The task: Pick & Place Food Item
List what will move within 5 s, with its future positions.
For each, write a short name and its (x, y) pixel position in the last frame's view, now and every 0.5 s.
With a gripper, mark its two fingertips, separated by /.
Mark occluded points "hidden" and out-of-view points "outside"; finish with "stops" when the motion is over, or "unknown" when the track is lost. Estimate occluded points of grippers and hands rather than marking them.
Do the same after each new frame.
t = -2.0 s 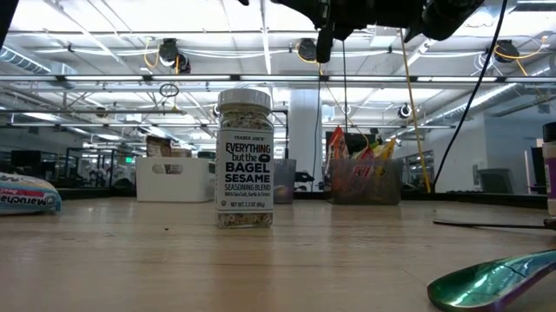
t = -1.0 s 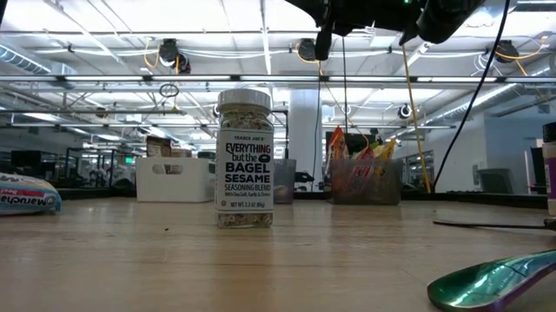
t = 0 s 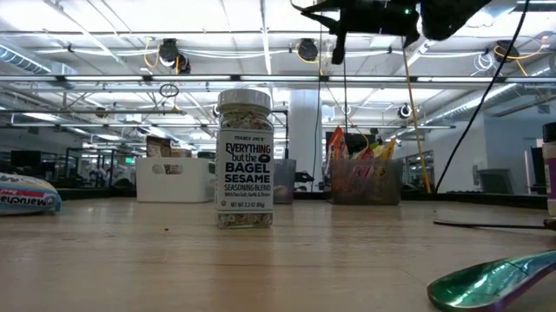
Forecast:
silver spoon: (293, 4) (287, 19) (281, 29) (272, 20) (262, 11) (258, 7) (257, 7) (255, 6) (256, 19) (261, 47) (269, 77)
robot's left gripper: outside outside outside (245, 8)/(243, 7) (245, 7)/(245, 10) (245, 13)/(245, 13) (244, 13)/(244, 13) (241, 14)/(241, 14) (241, 22)/(242, 22) (260, 43)/(262, 42) (267, 104)/(269, 103)
robot's right gripper: (302, 11)/(302, 11) (312, 11)/(312, 11) (312, 37)/(312, 37) (298, 25)/(298, 25) (297, 22)/(297, 22) (296, 21)/(296, 21) (296, 21)/(296, 21) (291, 8)/(292, 15) outside/(295, 22) outside/(320, 17) (350, 2)/(349, 27)

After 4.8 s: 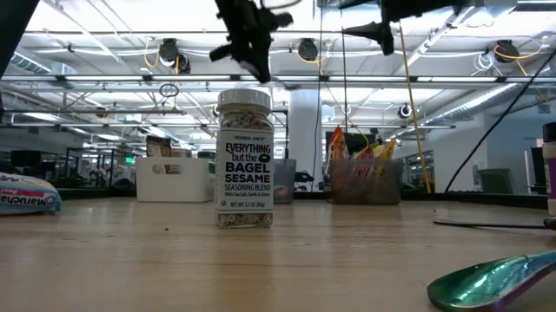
robot's left gripper: (266, 81)/(268, 80) (257, 127)/(259, 127) (261, 159)/(263, 158) (258, 168)/(260, 168) (257, 179)/(259, 178) (258, 179)/(262, 178) (261, 176)/(267, 174) (273, 91)/(277, 85) outside outside outside
robot's right gripper: (339, 7)/(342, 30) (356, 15)/(355, 41) (356, 21)/(357, 46) (349, 34)/(350, 58) (349, 30)/(349, 53) (349, 32)/(350, 55) (348, 29)/(349, 52) (348, 24)/(347, 48) (346, 12)/(345, 39) (337, 18)/(337, 48) outside/(327, 23)

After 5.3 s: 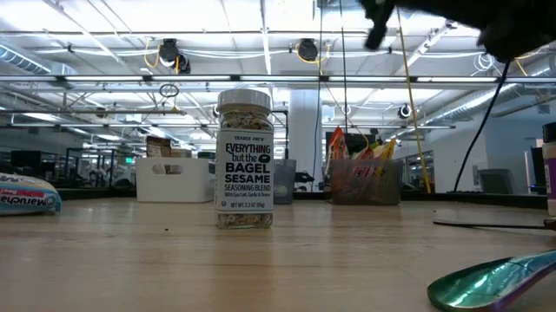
large iridescent utensil: (508, 278) (508, 278) (508, 278) (508, 278) (508, 278) (508, 278) (508, 278) (508, 278) (500, 259) (498, 239) (492, 192)
iridescent purple spoon: hidden hidden hidden hidden hidden hidden hidden hidden hidden (547, 257) (538, 208)
dark metal utensil: (504, 225) (504, 225) (504, 225) (504, 225) (504, 225) (504, 225) (504, 225) (504, 225) (503, 225) (514, 226) (528, 229)
robot's right gripper: outside outside outside outside/(476, 30) outside outside/(521, 171) outside/(499, 179) outside/(526, 223) outside outside outside

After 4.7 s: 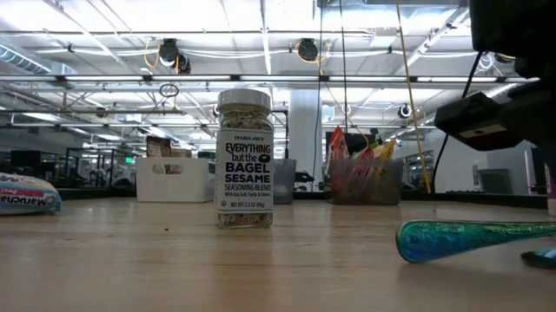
large iridescent utensil: (500, 233) (486, 165) (483, 204) (480, 217) (477, 218) (473, 222) (469, 229) (465, 235) stops
iridescent purple spoon: (547, 257) (532, 176) (522, 211) (518, 228) (515, 230) (514, 232) (514, 235) stops
robot's right gripper: outside (553, 177)/(552, 177) (544, 206)/(542, 206) (548, 232)/(546, 231) (540, 229)/(538, 229) (542, 228)/(534, 228) (543, 229)/(533, 228) (520, 226)/(517, 226) (521, 222)/(498, 220) (543, 242)/(501, 236) (522, 251)/(503, 247)

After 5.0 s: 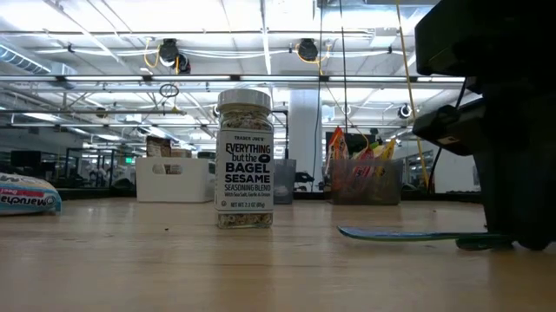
large iridescent utensil: (465, 236) (460, 232) (456, 181) (436, 110) (417, 39) hidden hidden hidden hidden hidden hidden
iridescent purple spoon: (513, 238) (506, 237) (497, 186) (495, 204) (493, 221) stops
dark metal utensil: (532, 230) (523, 232) stops
robot's right gripper: (522, 251)/(503, 247) (512, 247)/(510, 246) (501, 186)/(501, 186) (498, 195)/(498, 195) (415, 60)/(415, 60) outside outside outside outside outside outside

